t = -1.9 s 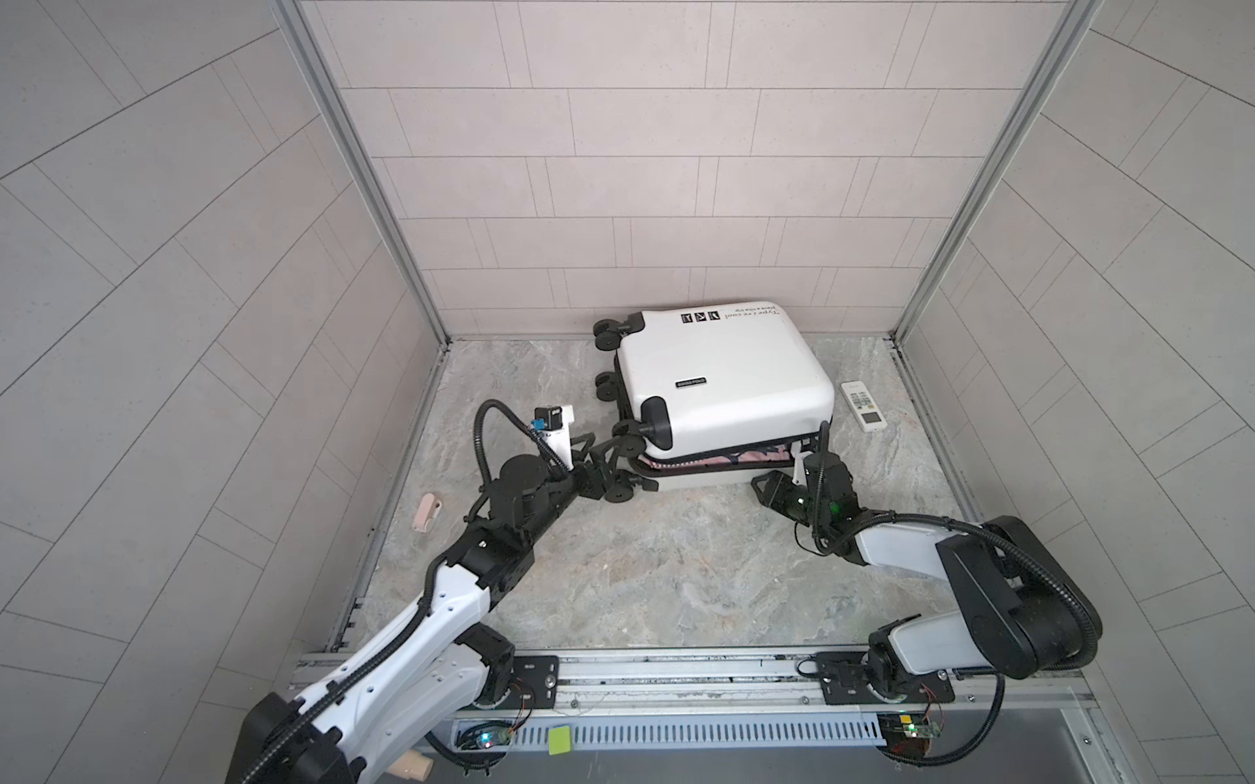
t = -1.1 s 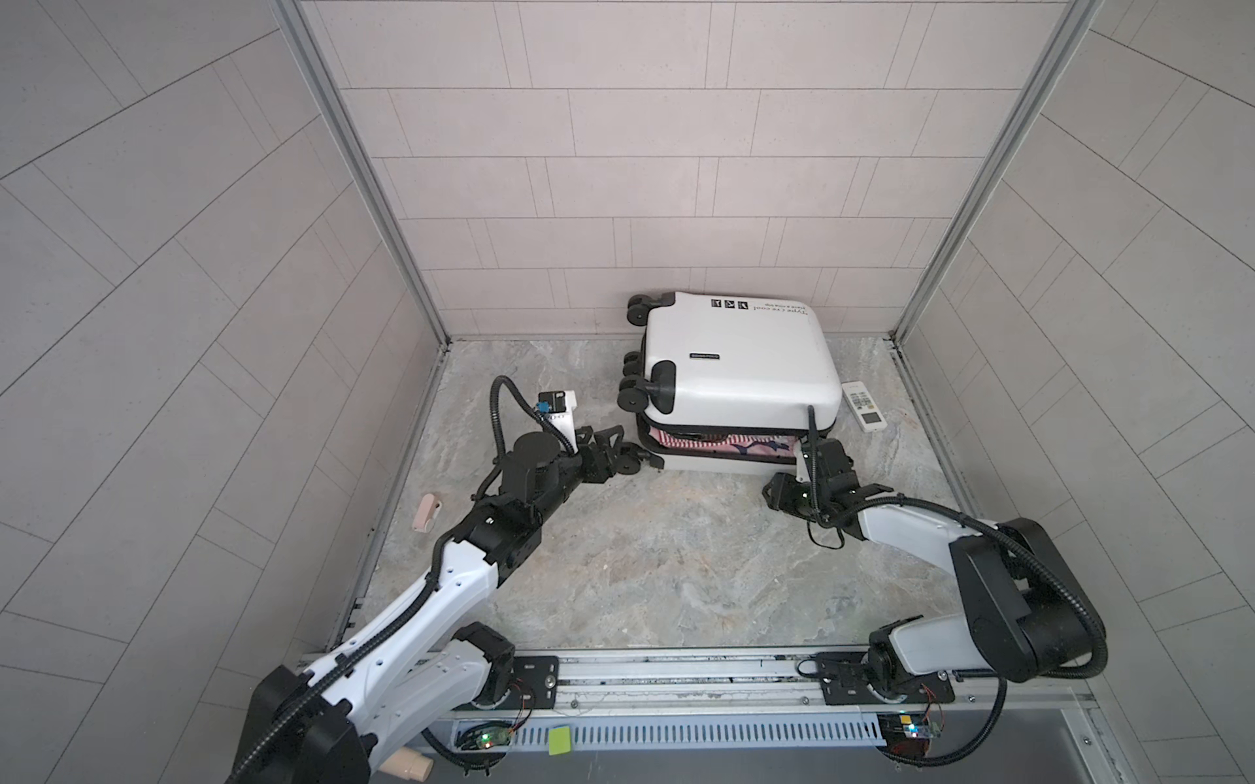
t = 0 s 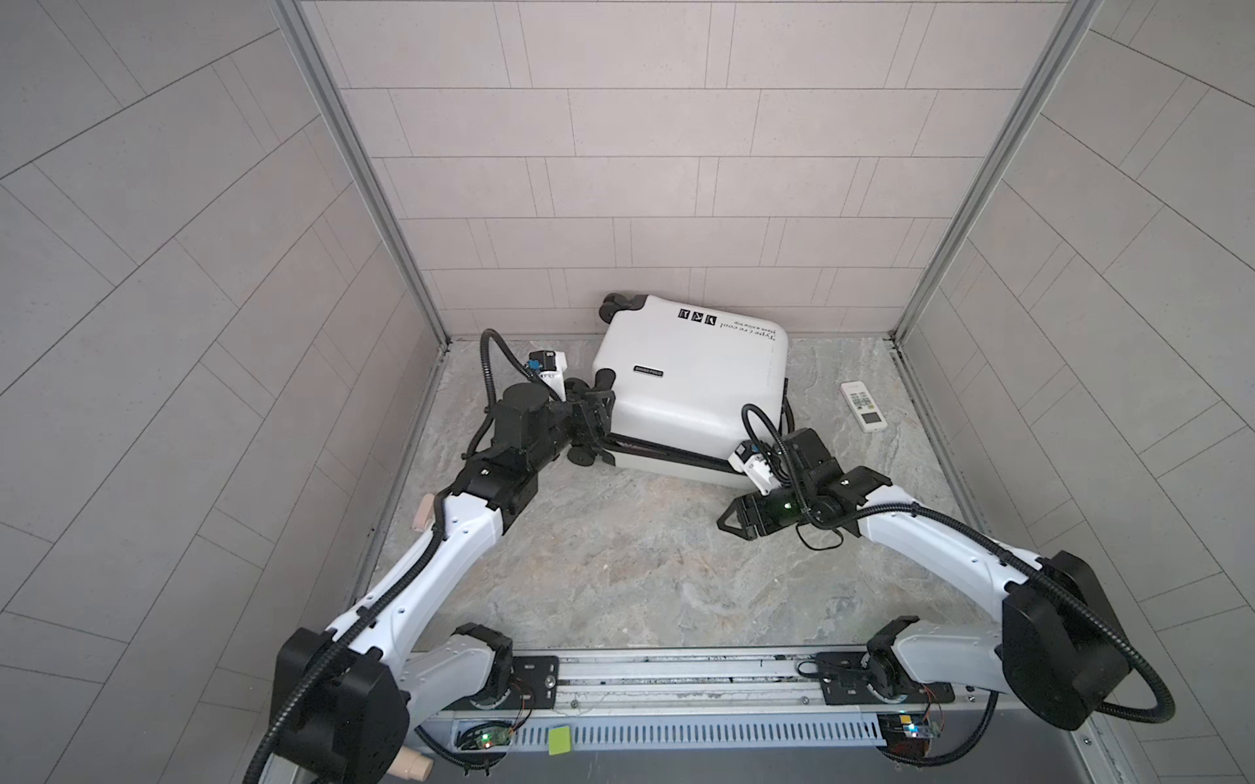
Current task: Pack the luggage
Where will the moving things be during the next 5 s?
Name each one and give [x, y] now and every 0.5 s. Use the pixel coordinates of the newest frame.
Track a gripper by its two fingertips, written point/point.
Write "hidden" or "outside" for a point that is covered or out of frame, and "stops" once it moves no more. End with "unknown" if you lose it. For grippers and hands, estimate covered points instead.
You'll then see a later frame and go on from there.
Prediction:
white wheeled suitcase: [686, 386] [686, 386] [686, 386] [681, 383] [669, 375] stops
left gripper: [598, 390]/[614, 402] [548, 366]/[561, 377] [538, 379]/[549, 396] [560, 396]/[570, 412] [583, 427]/[589, 441] [584, 425]/[594, 449] [549, 402]/[561, 417] [545, 374]/[555, 390] [526, 334]/[539, 348] [533, 359]/[546, 372] [525, 367]/[543, 378]
right gripper: [718, 521]/[743, 539] [763, 417]/[775, 447] [813, 380]/[801, 402] [791, 373]/[781, 391] [771, 349]/[765, 366] [771, 351]/[763, 368] [790, 363]/[775, 384] [739, 410]/[735, 437] [772, 419]/[761, 440] stops

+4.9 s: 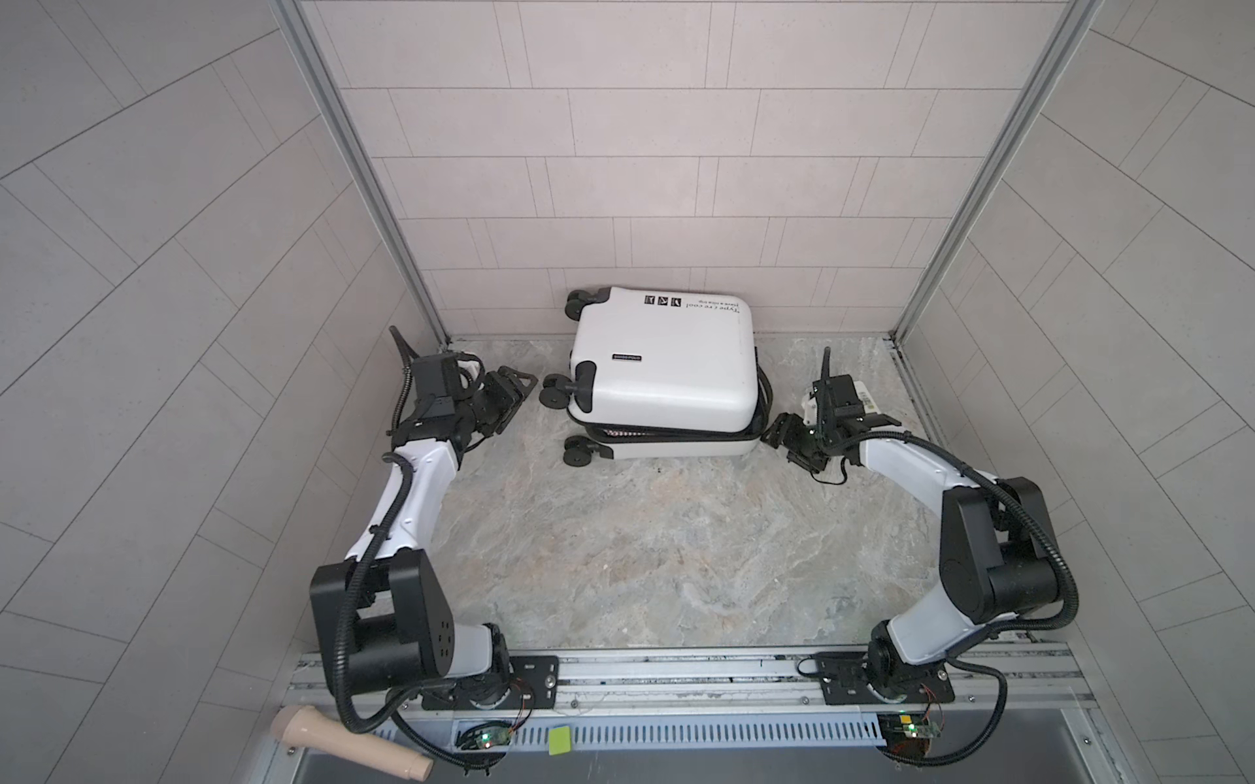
left gripper: [522, 370]/[537, 380] [536, 358]/[559, 371] [545, 354]/[570, 369] [555, 366]/[577, 386] [563, 381]/[582, 402] [587, 411]/[602, 429] [589, 423]/[603, 443] [585, 426]/[598, 448] [542, 376]/[556, 394] [514, 353]/[526, 370] [529, 378]/[537, 394]
right gripper: [775, 419]/[763, 437] [779, 406]/[768, 424] [779, 383]/[770, 398] [771, 374]/[763, 388] [771, 365]/[764, 382] [766, 347]/[760, 359] [794, 361]/[780, 378] [813, 379]/[794, 400] [779, 424]/[767, 443] [757, 455]/[748, 472] [752, 441]/[742, 458]

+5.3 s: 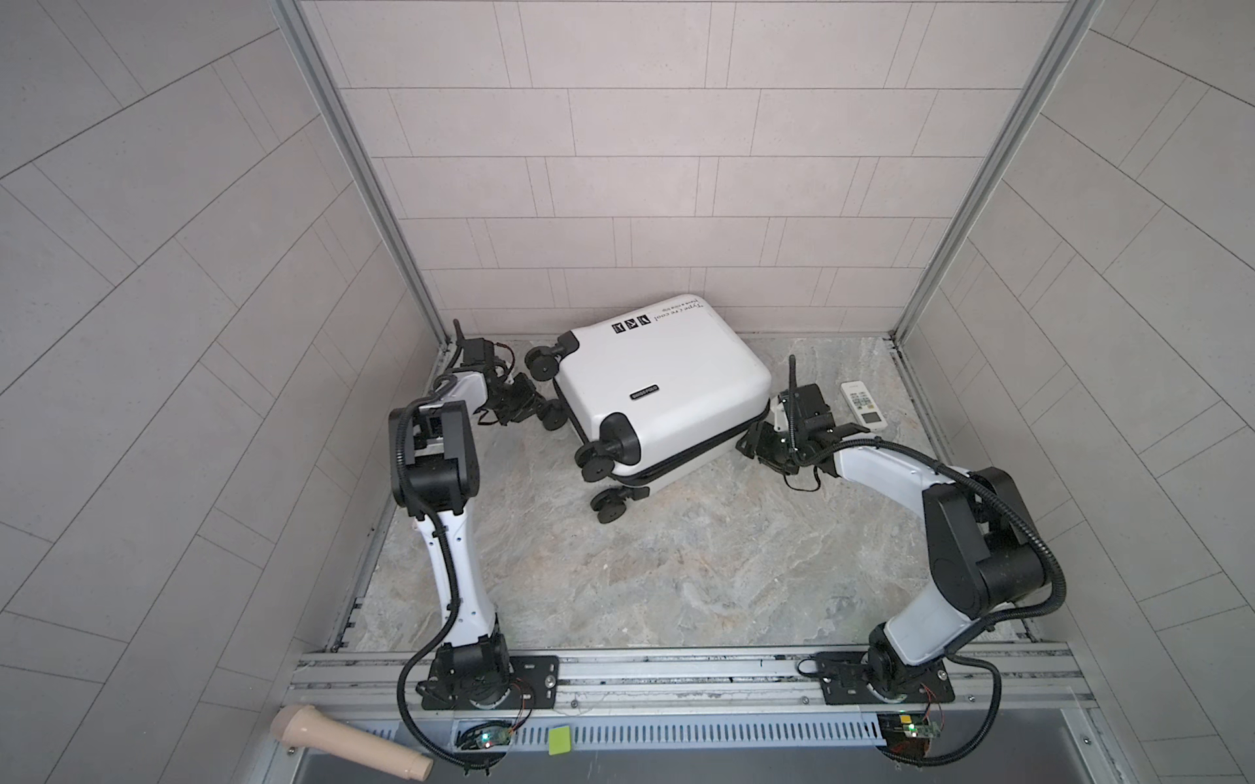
left gripper: [543, 394]/[547, 408] [567, 423]/[569, 439] [592, 455]/[590, 470] [596, 458]/[595, 473] [576, 442]/[584, 460] [582, 487]/[590, 505] [607, 493]/[614, 512] [622, 484]/[630, 506] [618, 474]/[632, 495] [613, 483]/[629, 497] [603, 484]/[617, 498]
right gripper: [747, 429]/[737, 445] [755, 400]/[746, 416] [758, 370]/[750, 386] [765, 353]/[755, 371] [809, 365]/[792, 384] [804, 447]/[790, 465] [766, 474]/[758, 491] [734, 476]/[729, 492] [725, 470]/[720, 487] [734, 465]/[727, 484] [745, 455]/[736, 478]

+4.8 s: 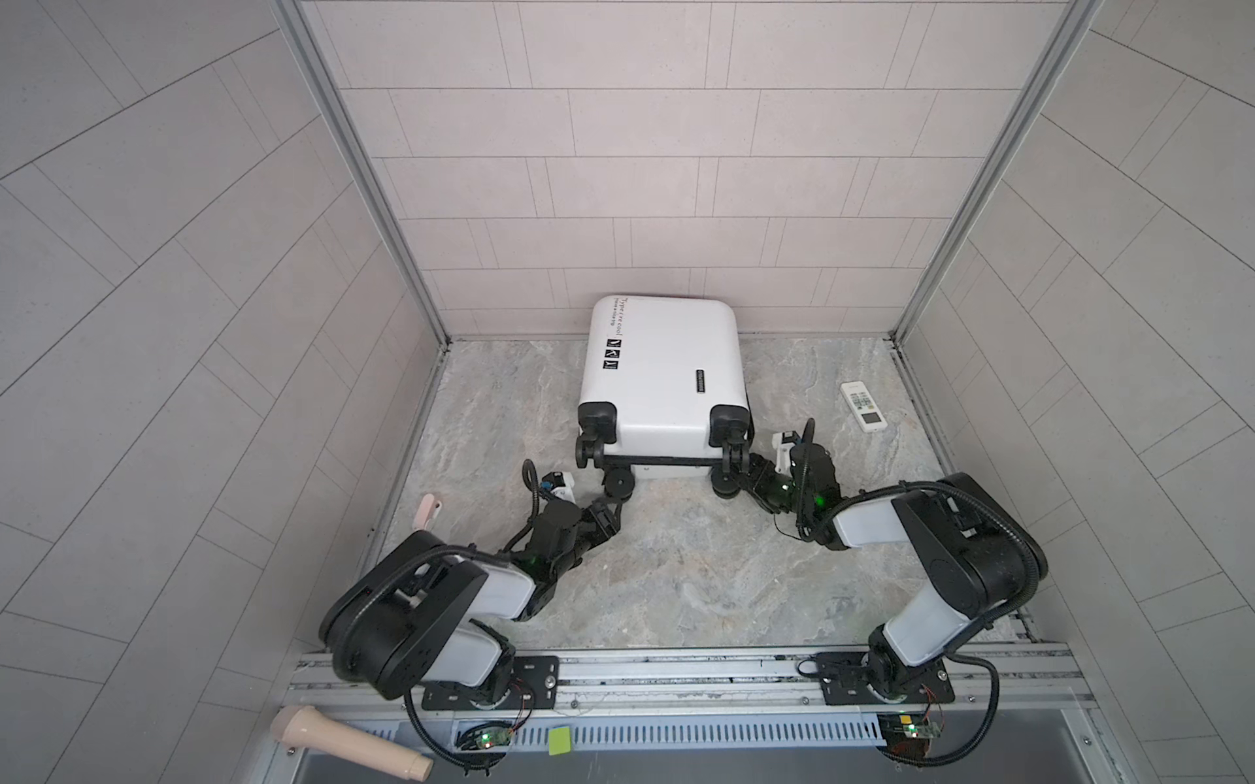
white wheeled suitcase: [663, 388] [663, 388] [663, 388] [663, 388] [665, 388] [676, 388] [695, 387] stops
left gripper: [608, 498]/[622, 510] [596, 463]/[611, 482] [584, 428]/[600, 454] [574, 404]/[593, 429] [590, 395]/[605, 423] [606, 395]/[618, 423] [626, 397]/[633, 426] [623, 383]/[625, 411] [605, 386]/[608, 409] [587, 408]/[596, 424] [580, 424]/[593, 434]
right gripper: [749, 457]/[739, 478] [738, 453]/[732, 477] [726, 449]/[724, 477] [716, 447]/[717, 476] [718, 432]/[720, 464] [735, 424]/[739, 455] [765, 419]/[769, 449] [771, 408]/[776, 440] [726, 415]/[733, 448] [658, 437]/[667, 471] [622, 449]/[632, 483]

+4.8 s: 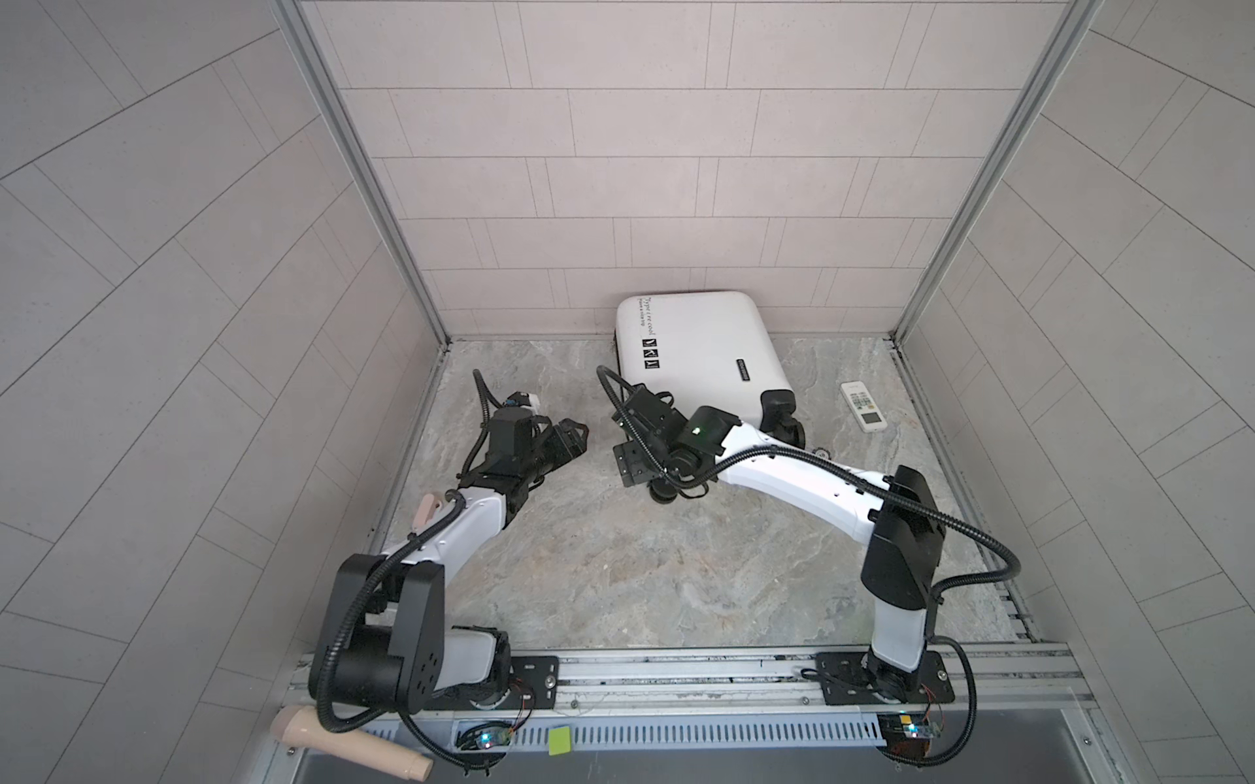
left gripper: [577, 421]/[588, 433] [586, 427]/[599, 434] [599, 436]/[614, 438] [620, 452]/[639, 449] [620, 449]/[635, 443] [631, 462]/[644, 458] [639, 462]/[652, 462] [641, 449]/[654, 453] stops
right gripper: [618, 451]/[627, 484] [627, 448]/[638, 481] [641, 448]/[653, 481] [664, 461]/[680, 494] [673, 461]/[688, 494] stops

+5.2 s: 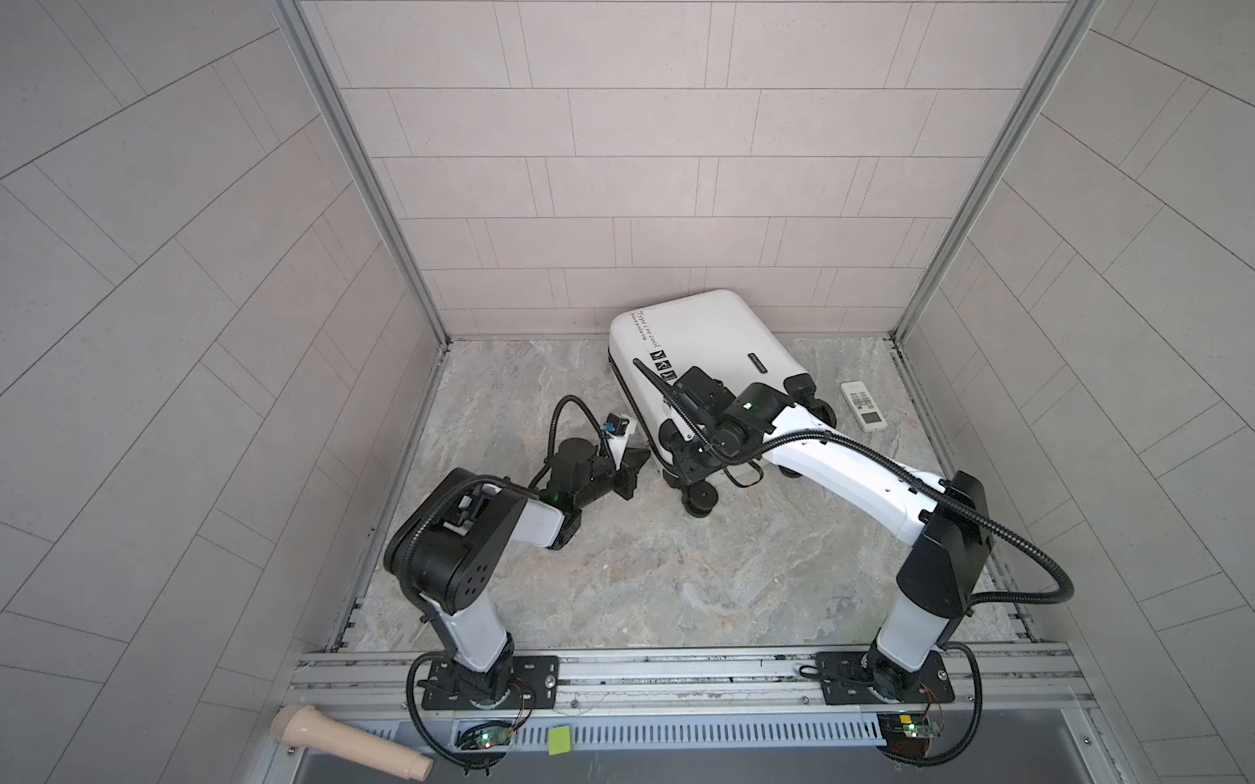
left gripper: [641, 449]/[653, 451] [645, 454]/[657, 460] [654, 466]/[666, 472] [659, 474]/[670, 478] [658, 477]/[670, 479] [659, 479]/[671, 485] [657, 482]/[675, 494] [666, 469]/[678, 477] stops
right gripper: [673, 451]/[688, 484] [673, 449]/[688, 482] [671, 443]/[686, 477] [669, 447]/[684, 480] [666, 446]/[682, 479] [665, 442]/[680, 476] [670, 436]/[680, 471] [691, 439]/[701, 472] [700, 439]/[709, 474] [691, 450]/[704, 483] [674, 462]/[689, 495]

